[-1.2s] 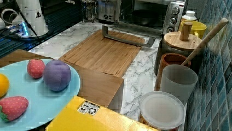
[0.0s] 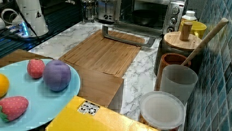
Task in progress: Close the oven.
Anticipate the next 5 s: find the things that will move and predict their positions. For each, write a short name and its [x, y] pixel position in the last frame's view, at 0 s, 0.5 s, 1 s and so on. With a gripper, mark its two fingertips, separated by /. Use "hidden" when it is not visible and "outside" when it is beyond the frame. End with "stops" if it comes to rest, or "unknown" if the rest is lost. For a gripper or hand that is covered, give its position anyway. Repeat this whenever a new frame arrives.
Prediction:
glass toaster oven door: [133, 32] [133, 32] [133, 32] [133, 32] [133, 32] [133, 32] [133, 30] [134, 28] [137, 21] [141, 15] [142, 14]
robot gripper: outside outside [114, 15]/[122, 17] [113, 32]/[121, 33] [114, 35]/[122, 34] [116, 37]/[123, 36] [115, 35]/[123, 34] [115, 33]/[122, 32] outside outside outside

